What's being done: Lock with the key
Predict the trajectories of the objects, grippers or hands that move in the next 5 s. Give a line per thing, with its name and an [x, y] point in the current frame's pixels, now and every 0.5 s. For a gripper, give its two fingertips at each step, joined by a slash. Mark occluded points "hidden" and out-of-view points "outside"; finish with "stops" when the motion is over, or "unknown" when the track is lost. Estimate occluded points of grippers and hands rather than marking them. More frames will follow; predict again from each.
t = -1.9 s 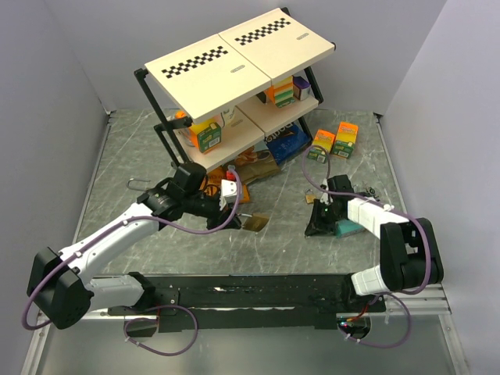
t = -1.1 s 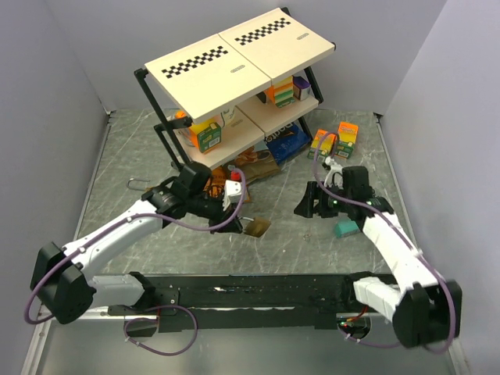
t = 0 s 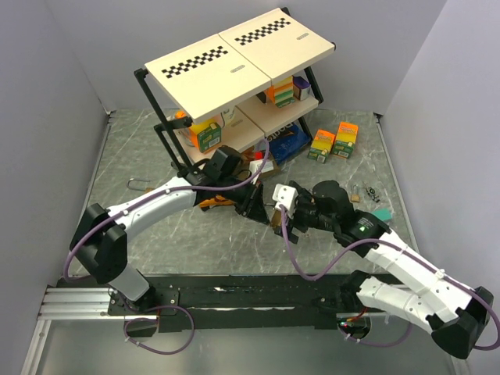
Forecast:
large brass padlock: [273, 216] hidden hidden [294, 230] [294, 234] [290, 232] [287, 231] stops
robot's left gripper: [269, 222]/[269, 222] [270, 221]/[271, 222] [266, 210]/[273, 219] [251, 208]/[255, 236] [242, 201]/[252, 226] [237, 199]/[248, 222] [238, 205]/[246, 229] [226, 203]/[235, 227] [187, 191]/[207, 207] [138, 182]/[163, 186] [118, 174]/[133, 184]
robot's right gripper: [274, 228]/[282, 200] [272, 225]/[278, 203] [277, 226]/[285, 207] [283, 229]/[298, 221] [282, 234]/[300, 234] [278, 232]/[296, 233] [278, 230]/[296, 232] [274, 225]/[297, 228] [271, 185]/[295, 186] [276, 167]/[301, 159] [277, 182]/[299, 171]

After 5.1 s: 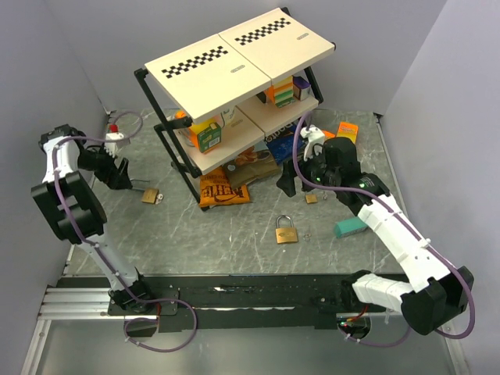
long-shackle brass padlock: [145, 191] [145, 191] [147, 193] [148, 193] hidden hidden hidden hidden hidden hidden [266, 220]
small silver keys on a ring: [159, 198] [159, 198] [159, 200] [158, 202] hidden [238, 229] hidden hidden hidden hidden [287, 231]
robot's left gripper: [120, 174]/[133, 186] [148, 182]/[145, 204] [153, 188]/[148, 208] [153, 191]/[149, 205] [168, 199]/[165, 215] [221, 213]/[220, 231] [243, 212]/[243, 231] [256, 213]/[255, 233] [260, 213]/[259, 233] [258, 205]/[256, 234] [227, 194]/[229, 223]
robot's right gripper: [278, 183]/[300, 172] [280, 187]/[301, 176] [280, 188]/[301, 177] [280, 189]/[302, 179] [278, 200]/[299, 193] [269, 216]/[279, 209] [261, 228]/[267, 220] [253, 228]/[260, 222] [254, 226]/[256, 224] [257, 224]/[258, 223] [269, 225]/[270, 222]

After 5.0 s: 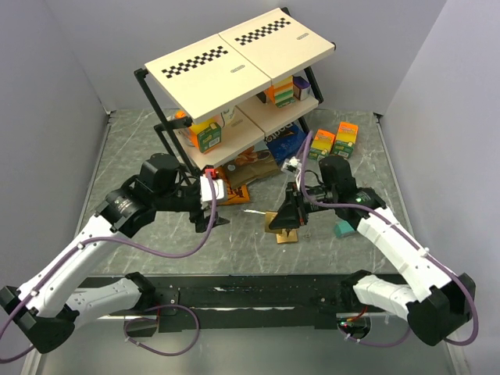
long-shackle brass padlock: [266, 220] [260, 219] [259, 221] [259, 221] [256, 222] [253, 221] [244, 218] [244, 215] [249, 220] [255, 224] [258, 218]
robot's left gripper: [227, 192]/[230, 221] [239, 203]/[238, 229] [239, 223]/[239, 225] [239, 223]/[238, 225] [237, 226]/[237, 227] [235, 228]/[235, 229] [234, 231]/[234, 232] [236, 228]/[236, 230] [240, 227]/[240, 229] [237, 223]/[237, 225] [237, 219]/[237, 221]
robot's right gripper: [269, 225]/[270, 223] [266, 225]/[266, 221] [265, 226]/[265, 221] [264, 226]/[264, 221] [261, 226]/[261, 220] [258, 227]/[258, 222] [249, 223]/[249, 217] [247, 219]/[247, 214] [249, 218]/[249, 212] [268, 238]/[268, 213] [268, 241]/[270, 212]

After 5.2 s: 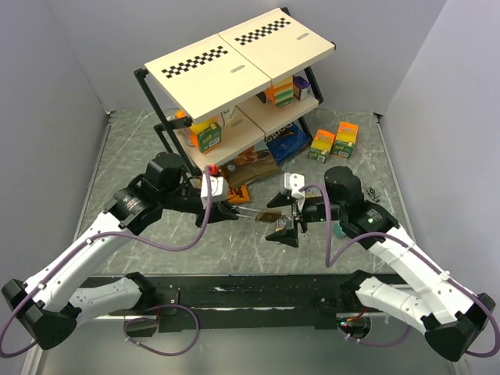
long-shackle brass padlock: [259, 215] [263, 205] [262, 204] [261, 203] [263, 204] [263, 205] [258, 208] [252, 209] [252, 209] [251, 208] [245, 206]
small silver keys on a ring: [284, 223] [289, 209] hidden hidden hidden hidden hidden [272, 216] [272, 217] [274, 217] [278, 222]
robot's left gripper: [239, 216]/[239, 217] [241, 208]/[241, 209] [242, 210]/[241, 212] [242, 208]/[241, 209] [248, 210]/[248, 212] [253, 212]/[253, 213] [241, 209]/[241, 210] [236, 212]/[235, 213] [236, 211]/[236, 212] [236, 210]/[236, 212] [230, 204]/[230, 205]
robot's right gripper: [265, 237]/[267, 207] [262, 226]/[261, 203] [261, 216]/[261, 211] [257, 214]/[257, 208] [257, 214]/[257, 209] [257, 216]/[257, 211] [267, 216]/[269, 191] [276, 220]/[277, 206] [273, 211]/[273, 207] [274, 213]/[274, 213] [287, 217]/[287, 217]

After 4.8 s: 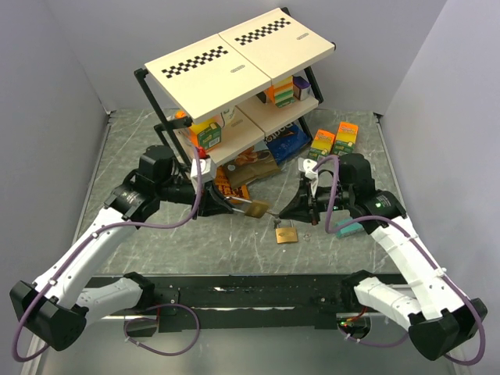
long-shackle brass padlock: [248, 207] [241, 205] [230, 224] [227, 228] [230, 226] [234, 223] [237, 221] [246, 214] [252, 208] [250, 211] [245, 215]
small silver keys on a ring: [276, 219] [281, 226] [264, 239] [257, 237] stops
robot's left gripper: [233, 209]/[233, 210] [227, 208]/[227, 209] [217, 224]/[217, 225] [214, 228]/[214, 229] [215, 231]/[215, 232] [223, 222]/[223, 224] [226, 220]/[226, 221] [224, 198]/[233, 214] [230, 199]/[245, 198] [231, 213]/[248, 207] [230, 220]/[247, 211]
robot's right gripper: [279, 215]/[279, 215] [284, 224]/[284, 224] [264, 236]/[264, 236] [256, 234]/[257, 233] [253, 229]/[259, 218] [252, 245]/[249, 222] [246, 231]/[246, 224] [251, 222]/[253, 220] [255, 214]/[257, 213] [252, 223]/[255, 222] [245, 226]/[248, 225]

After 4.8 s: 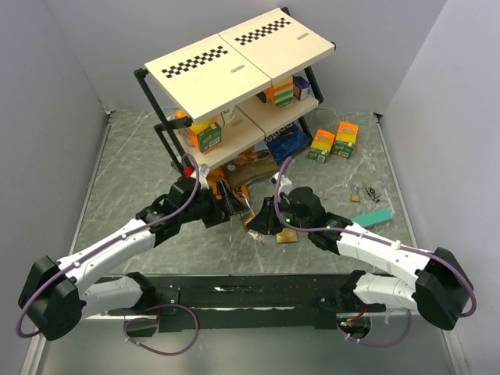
long-shackle brass padlock: [247, 215] [242, 216] [238, 217] [234, 230] [229, 242] [226, 245] [231, 243] [235, 240] [237, 238] [238, 238] hidden
robot's left gripper: [230, 217]/[247, 209] [231, 218]/[246, 210] [236, 220]/[249, 212] [238, 223]/[249, 217] [225, 241]/[238, 238] [219, 246]/[234, 243] [225, 245]/[240, 243] [230, 240]/[245, 239] [229, 238]/[248, 238] [233, 234]/[255, 238] [225, 220]/[247, 234]
robot's right gripper: [248, 225]/[250, 224] [241, 227]/[243, 226] [240, 226]/[243, 225] [239, 227]/[250, 223] [249, 233]/[264, 223] [261, 232]/[278, 221] [263, 231]/[281, 221] [265, 229]/[282, 219] [266, 228]/[283, 218] [264, 225]/[281, 215] [276, 209]/[296, 198]

